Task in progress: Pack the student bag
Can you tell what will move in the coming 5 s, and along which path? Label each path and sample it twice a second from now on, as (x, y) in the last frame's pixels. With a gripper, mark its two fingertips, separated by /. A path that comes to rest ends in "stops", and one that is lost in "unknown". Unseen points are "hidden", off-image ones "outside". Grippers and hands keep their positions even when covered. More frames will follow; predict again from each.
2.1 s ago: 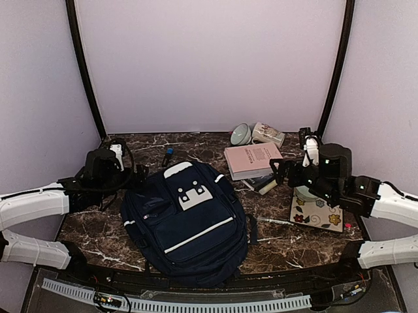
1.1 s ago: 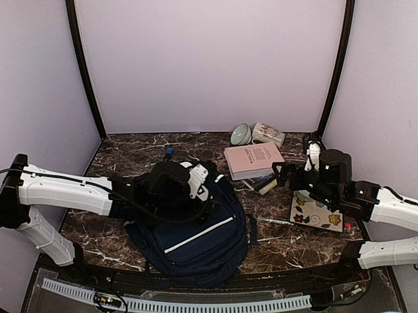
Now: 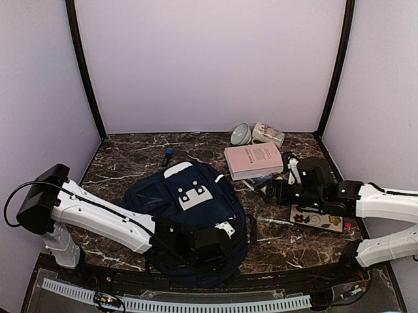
navy blue backpack: (187, 223) (182, 218) (162, 215) (159, 215) (159, 215) (162, 216) (166, 218) (171, 220) (170, 220) (167, 219) (165, 220)
robot's left gripper: (207, 237)/(224, 257) (207, 238)/(209, 240) (177, 225)/(179, 226) (176, 222)/(178, 223) (175, 219)/(176, 220) (175, 213)/(176, 214) (176, 207)/(178, 208) (186, 203)/(187, 203) (189, 203)/(191, 203) (177, 200)/(179, 200) (175, 202)/(177, 202)
robot's right gripper: (257, 188)/(280, 188) (246, 193)/(264, 191) (236, 204)/(250, 202) (220, 217)/(230, 210) (218, 229)/(226, 215) (219, 224)/(227, 208) (218, 224)/(227, 207) (222, 207)/(232, 194) (222, 207)/(228, 198) (221, 206)/(227, 198) (221, 204)/(221, 204)

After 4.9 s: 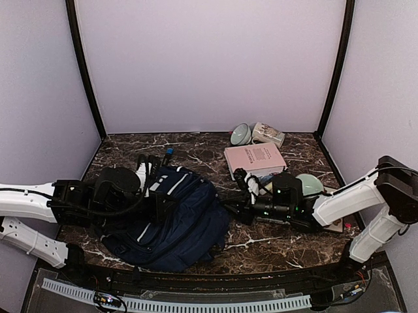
navy blue backpack: (165, 220) (164, 220) (163, 221) (163, 221) (163, 222) (163, 222) (163, 221) (163, 220) (161, 220) (158, 219) (156, 218)
robot's left gripper: (175, 201)/(177, 201) (175, 205)/(177, 205) (175, 208)/(177, 208) (174, 208)/(176, 208) (174, 209)/(176, 209) (173, 210)/(174, 210) (177, 211)/(179, 212) stops
robot's right gripper: (221, 203)/(222, 202) (220, 209)/(220, 209) (218, 214)/(226, 201) (216, 208)/(223, 196) (213, 207)/(215, 202) (215, 208)/(215, 207) (219, 211)/(219, 210) (215, 218)/(215, 217) (210, 228)/(210, 227) (202, 233)/(203, 232) (198, 238)/(198, 237)

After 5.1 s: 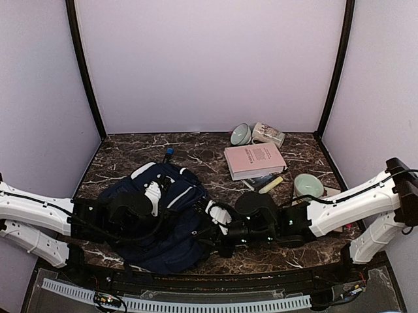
navy blue backpack: (155, 218) (154, 214) (153, 214) (154, 215) (156, 214) (160, 211) (164, 207) (167, 206) (170, 205) stops
robot's left gripper: (175, 212)/(177, 213) (172, 208)/(174, 208) (175, 210)/(177, 211) (176, 214)/(177, 215) (177, 216)/(179, 217) (176, 215)/(177, 216) (180, 191)/(182, 191) (184, 184)/(186, 185) (186, 186)/(188, 186) (191, 189)/(192, 189) (191, 189)/(192, 189)
robot's right gripper: (194, 240)/(195, 239) (191, 238)/(192, 237) (184, 245)/(184, 244) (178, 253)/(179, 252) (182, 270)/(187, 252) (205, 246)/(214, 231) (208, 242)/(214, 231) (211, 236)/(217, 225) (206, 235)/(212, 225) (200, 221)/(208, 212) (205, 227)/(213, 218)

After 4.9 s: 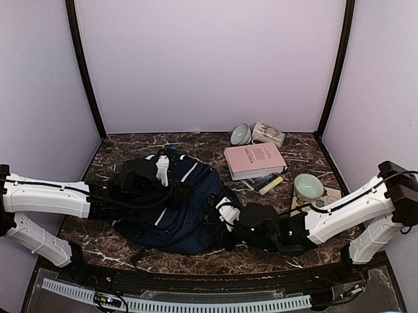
navy blue backpack: (172, 204) (172, 205) (171, 205) (170, 204) (170, 203) (168, 200) (168, 197) (170, 196) (172, 197) (173, 201) (172, 202)
robot's left gripper: (191, 188)/(192, 189) (191, 190)/(193, 191) (191, 190)/(193, 190) (191, 188)/(193, 189) (195, 193)/(197, 194) (192, 189)/(193, 190) (184, 180)/(186, 181) (184, 175)/(186, 175) (183, 176)/(185, 176) (181, 178)/(183, 179) (182, 182)/(184, 182)
robot's right gripper: (205, 225)/(213, 216) (204, 228)/(207, 225) (204, 224)/(206, 223) (206, 223)/(207, 222) (200, 231)/(201, 230) (182, 235)/(184, 235) (171, 236)/(172, 235) (166, 248)/(174, 242) (181, 249)/(195, 235) (201, 234)/(217, 219) (209, 218)/(224, 207)

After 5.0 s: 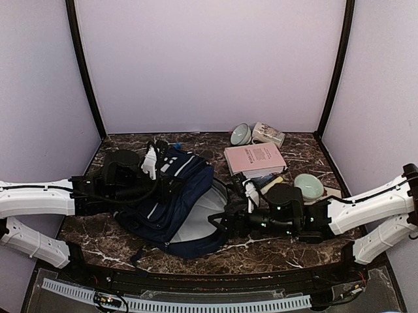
navy blue backpack: (172, 202) (172, 204) (174, 205) (173, 205) (174, 199) (171, 194) (166, 194) stops
robot's left gripper: (182, 182)/(184, 182) (184, 185)/(186, 185) (183, 188)/(185, 189) (171, 184)/(177, 186) (156, 194)/(168, 200) (158, 221)/(170, 228) (155, 231)/(167, 237) (161, 234)/(163, 235) (160, 230)/(160, 230) (144, 226)/(144, 226) (139, 222)/(144, 223)
robot's right gripper: (209, 219)/(224, 208) (193, 217)/(205, 207) (184, 214)/(187, 212) (187, 210)/(187, 210) (188, 195)/(188, 195) (184, 190)/(184, 189) (181, 188)/(182, 188) (181, 188)/(181, 188) (180, 186)/(181, 186) (184, 189)/(184, 188) (187, 190)/(187, 190)

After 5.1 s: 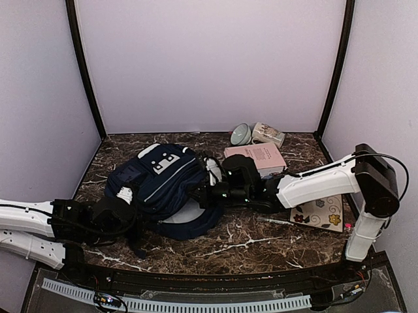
pink book: (255, 160) (255, 160) (255, 160) (255, 160) (255, 160) (255, 160) (255, 160) (255, 160) (254, 160) (248, 160) (245, 159)
robot's left gripper: (141, 218)/(150, 220) (154, 209)/(165, 214) (170, 208)/(185, 222) (166, 200)/(178, 210) (171, 203)/(172, 203) (160, 199)/(161, 199) stops
robot's right gripper: (187, 192)/(187, 192) (188, 201)/(188, 201) (185, 209)/(185, 209) (190, 208)/(190, 208) (193, 208)/(193, 208) (207, 203)/(219, 195) (241, 176)/(266, 172) (277, 149)/(297, 157) (273, 155)/(284, 163) (275, 157)/(275, 158) (270, 153)/(270, 153)

